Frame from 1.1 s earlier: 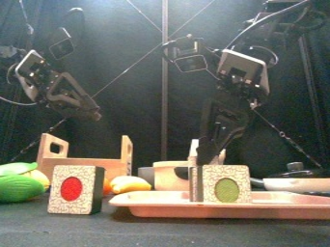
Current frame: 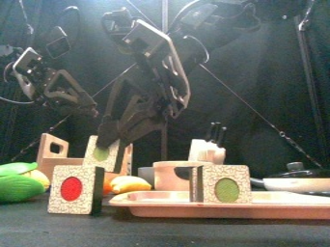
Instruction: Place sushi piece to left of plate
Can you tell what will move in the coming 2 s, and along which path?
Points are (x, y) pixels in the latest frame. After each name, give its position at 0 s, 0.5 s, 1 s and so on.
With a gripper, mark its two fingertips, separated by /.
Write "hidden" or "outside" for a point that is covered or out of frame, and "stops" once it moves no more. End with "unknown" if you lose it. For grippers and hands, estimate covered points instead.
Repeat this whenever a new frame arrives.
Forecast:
sushi piece with green centre: (104, 154) (97, 172) (95, 183) stops
right gripper: (101, 147)/(113, 149) (93, 165)/(105, 166) (91, 174)/(103, 174) (90, 174)/(103, 174) (87, 174)/(104, 173)

